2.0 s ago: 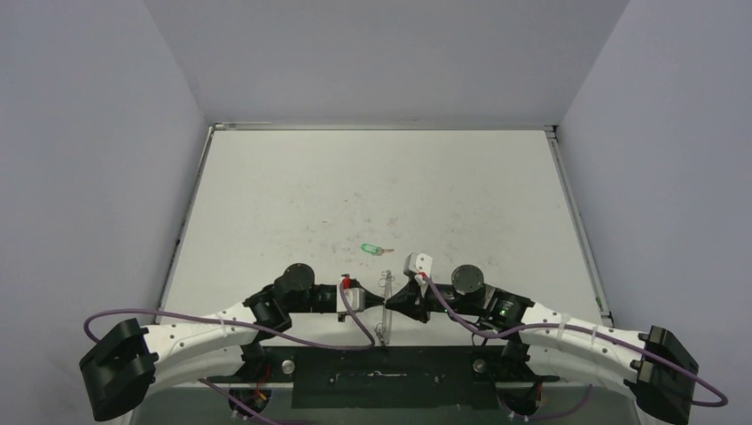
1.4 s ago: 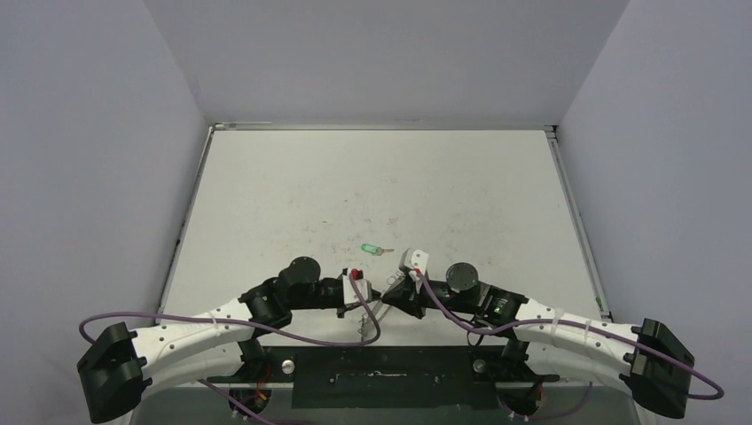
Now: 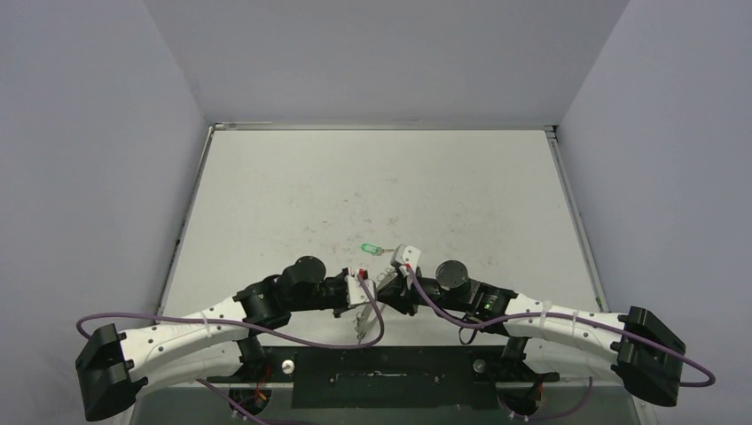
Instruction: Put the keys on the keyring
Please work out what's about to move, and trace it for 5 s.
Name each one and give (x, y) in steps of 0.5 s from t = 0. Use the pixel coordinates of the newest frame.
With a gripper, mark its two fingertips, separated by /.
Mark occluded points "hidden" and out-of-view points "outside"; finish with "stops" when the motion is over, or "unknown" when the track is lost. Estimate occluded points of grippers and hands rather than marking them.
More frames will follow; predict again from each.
large metal keyring plate: (372, 304) (377, 305) (371, 305) (366, 305) (365, 302) (365, 300) (364, 302) (365, 301) (363, 294) stops
robot's left gripper: (376, 295)/(376, 295) (376, 302)/(376, 302) (371, 307)/(371, 307) (370, 302)/(370, 302) (371, 300)/(371, 300) (369, 299)/(369, 299) (370, 299)/(370, 299) (366, 288)/(369, 300) (346, 279)/(360, 296) (352, 288)/(365, 304) (355, 296)/(358, 300)
robot's right gripper: (376, 296)/(377, 293) (387, 304)/(395, 280) (382, 303)/(385, 279) (374, 297)/(376, 283) (369, 304)/(370, 296) (366, 302)/(366, 301) (367, 303)/(368, 301) (366, 302)/(366, 302) (369, 289)/(369, 289) stops

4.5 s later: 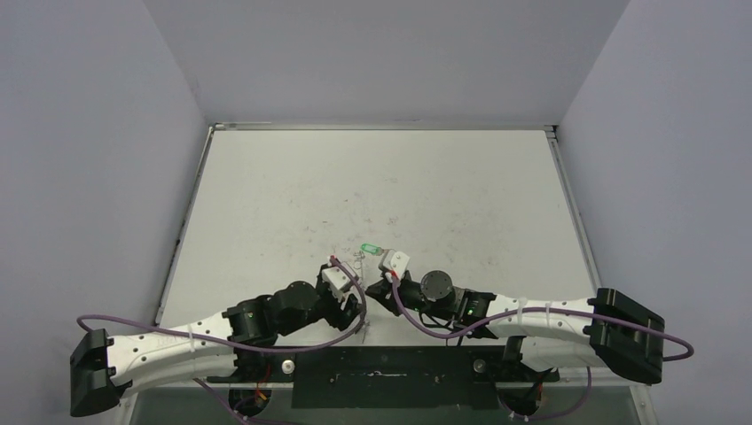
key with black tag: (356, 328) (350, 326) hidden hidden hidden hidden hidden (361, 323) (349, 326) (341, 322) (341, 323)
robot's left gripper: (353, 289)/(365, 304) (353, 294)/(358, 301) (348, 291)/(355, 300) (353, 295)/(353, 295) (352, 294)/(352, 294) (353, 294)/(353, 294) (352, 293)/(352, 293) (347, 280)/(359, 298) (347, 274)/(357, 290) (344, 273)/(349, 283) (336, 266)/(340, 274)

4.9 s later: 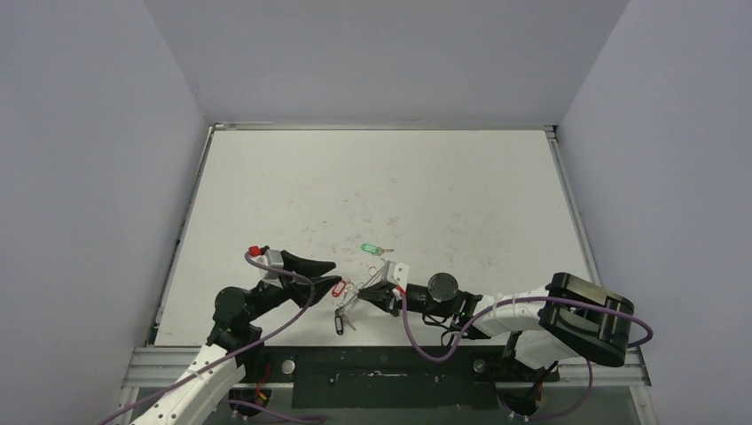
key with black tag: (341, 323) (340, 322) (349, 323) (357, 326) (359, 326) (362, 326) stops
robot's left gripper: (337, 266)/(341, 275) (341, 273)/(346, 281) (351, 283)/(356, 291) (353, 281)/(356, 287) (351, 278)/(354, 284) (354, 285)/(356, 288) stops

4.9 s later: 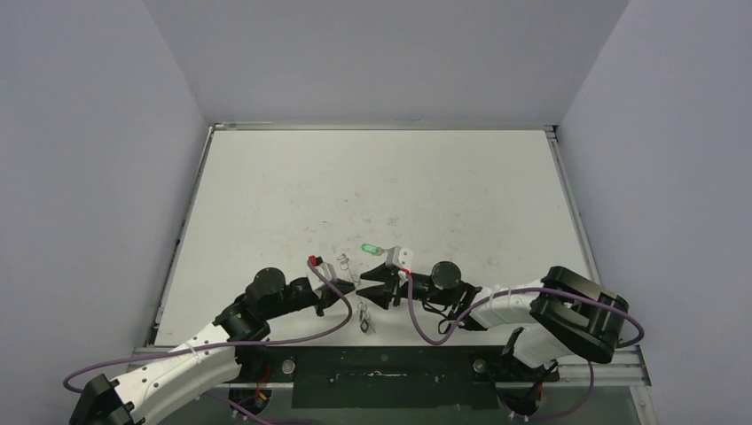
key with black tag: (364, 323) (367, 323) (364, 323) (356, 324) (349, 325) (351, 325) (353, 323) (355, 322) stops
robot's right gripper: (357, 290)/(360, 279) (364, 292)/(366, 281) (371, 270)/(389, 243) (367, 245)/(385, 235) (367, 247)/(378, 244) (369, 257)/(379, 253) (370, 251)/(374, 249) (378, 251)/(378, 251) (378, 270)/(378, 270) (364, 282)/(364, 282) (352, 286)/(352, 286)

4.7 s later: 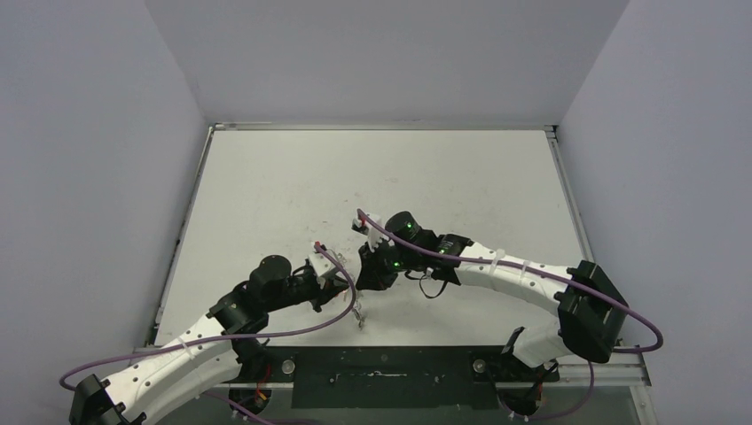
large metal keyring plate: (350, 289) (350, 289) (350, 289) (350, 289) (350, 289) (352, 290) (355, 294) (359, 298) (367, 300) (378, 300) (390, 299)
key with black tag: (360, 319) (360, 319) (361, 319) (361, 319) (361, 318) (364, 320) (368, 324) (370, 330) (375, 336) (383, 341) (390, 346)
robot's left gripper: (350, 284)/(350, 284) (350, 284)/(350, 284) (351, 285)/(351, 285) (351, 284)/(351, 284) (351, 284)/(351, 284) (351, 285)/(351, 285) (355, 287)/(355, 287) (356, 288)/(356, 288) (357, 285)/(357, 285) (355, 276)/(362, 293) (337, 271)/(360, 284)
robot's right gripper: (356, 287)/(356, 287) (353, 284)/(353, 284) (352, 279)/(352, 279) (355, 275)/(355, 275) (353, 280)/(360, 273) (360, 277)/(374, 254) (362, 290)/(365, 267) (358, 290)/(358, 286) (358, 286)/(358, 286) (376, 281)/(389, 254) (401, 258)/(431, 245)

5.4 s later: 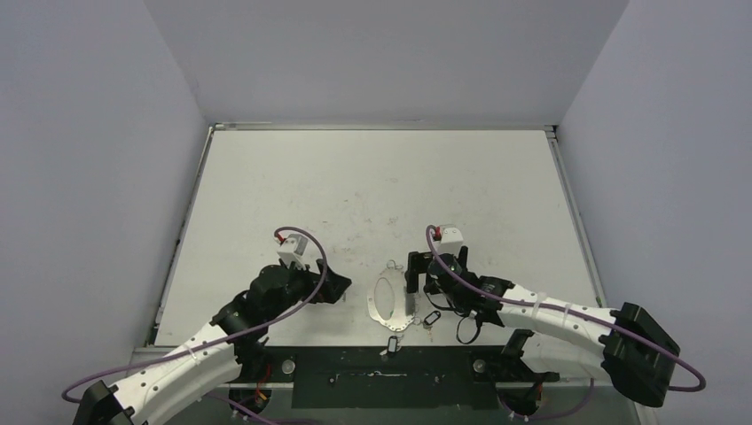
large metal keyring plate: (391, 299) (391, 299) (375, 295) (359, 294) (355, 308) (351, 323) (349, 333) (349, 335) (349, 338) stops
key with green tag: hidden hidden hidden (378, 300) (363, 322) (347, 345) (337, 359) hidden hidden hidden hidden
key with black tag: (391, 346) (391, 346) (372, 328) (351, 315) (340, 332) (328, 349) (321, 360) stops
robot's left gripper: (326, 276)/(350, 280) (348, 300)/(362, 301) (355, 287)/(357, 287) (362, 280)/(372, 282) (339, 282)/(354, 284) (338, 293)/(348, 294) (341, 293)/(352, 293) (333, 276)/(349, 276) (316, 278)/(334, 277) (319, 298)/(334, 296) (298, 278)/(314, 274)
robot's right gripper: (406, 274)/(438, 271) (404, 297)/(426, 298) (391, 300)/(391, 300) (365, 266)/(365, 266) (363, 260)/(376, 258) (360, 276)/(377, 272) (355, 296)/(376, 286) (362, 319)/(368, 315) (371, 297)/(375, 296) (370, 302)/(388, 291) (340, 336)/(356, 317)

